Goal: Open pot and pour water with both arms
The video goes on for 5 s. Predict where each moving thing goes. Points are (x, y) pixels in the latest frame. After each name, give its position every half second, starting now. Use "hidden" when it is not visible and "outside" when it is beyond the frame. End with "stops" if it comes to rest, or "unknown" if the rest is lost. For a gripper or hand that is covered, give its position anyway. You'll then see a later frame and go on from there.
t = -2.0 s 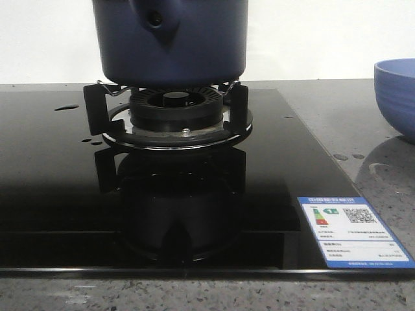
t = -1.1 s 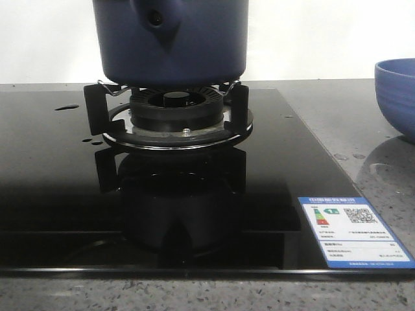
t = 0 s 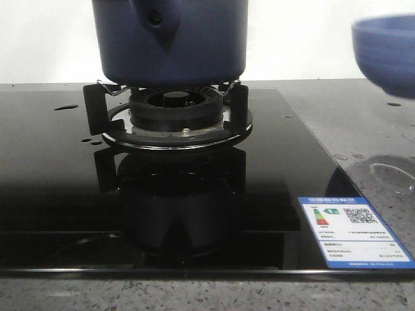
light blue bowl: (388, 54) hidden hidden hidden hidden hidden hidden hidden hidden (393, 67) (395, 98)

